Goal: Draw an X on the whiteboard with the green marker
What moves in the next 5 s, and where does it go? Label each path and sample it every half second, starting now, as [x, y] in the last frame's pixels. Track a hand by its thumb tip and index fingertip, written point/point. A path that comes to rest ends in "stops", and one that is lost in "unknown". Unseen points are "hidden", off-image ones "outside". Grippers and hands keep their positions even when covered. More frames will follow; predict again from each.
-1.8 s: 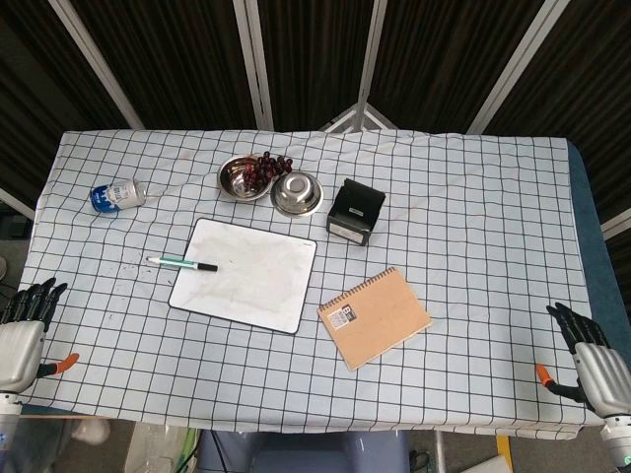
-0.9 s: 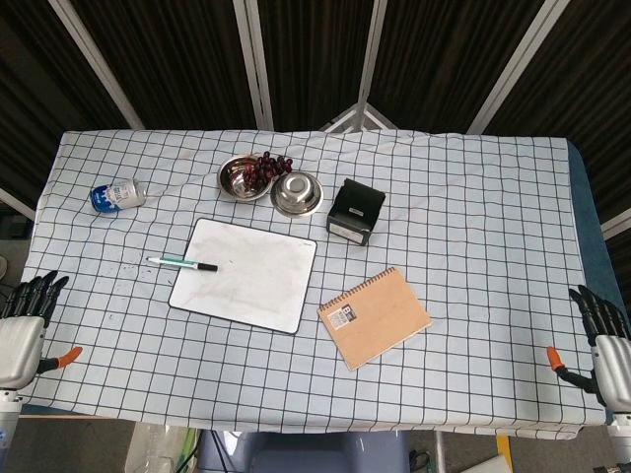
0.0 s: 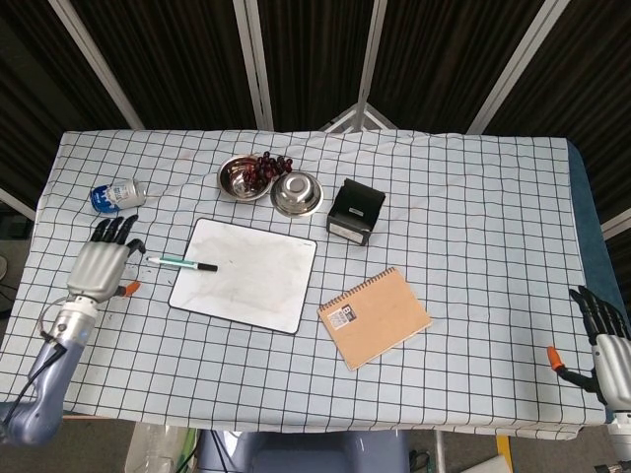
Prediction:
green marker with black cap: [182, 263] [182, 263] [182, 263] [182, 263] [197, 256] [232, 255] [274, 263] [286, 268] [282, 269] [250, 249] [236, 225]
left hand: [139, 283]/[144, 251] [173, 271]/[180, 243] [187, 273]/[193, 253] [188, 272]/[192, 259] [204, 263]/[206, 252] [239, 259]/[238, 249] [277, 267]/[275, 255] [288, 273]/[287, 261] [286, 273]/[284, 262] [254, 253]/[253, 242] [239, 230]/[237, 219]

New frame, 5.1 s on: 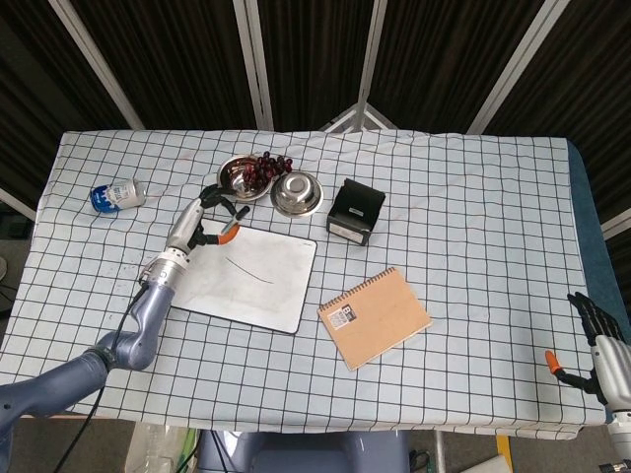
green marker with black cap: [235, 221] [263, 239] [279, 248] [271, 253] [249, 257] [250, 252] [281, 255] [289, 255] [290, 261] [299, 239] [250, 249]
left hand: [238, 226]/[235, 214] [266, 244]/[264, 234] [282, 253]/[281, 242] [275, 257]/[273, 247] [253, 261]/[250, 251] [254, 256]/[251, 245] [285, 259]/[282, 248] [294, 259]/[291, 248] [294, 264]/[292, 254] [303, 243]/[301, 231] [254, 255]/[254, 244]

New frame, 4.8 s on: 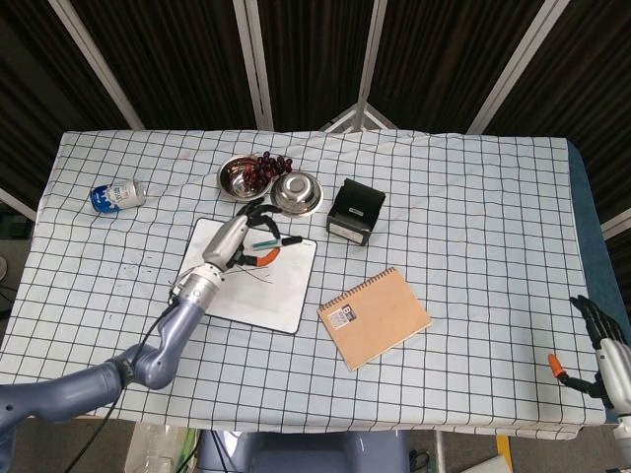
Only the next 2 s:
green marker with black cap: [274, 242] [214, 260] [180, 269] stops
left hand: [278, 248]/[278, 237] [218, 266]/[219, 253] [182, 279]/[187, 249] [173, 288]/[179, 232] [160, 297]/[162, 235]

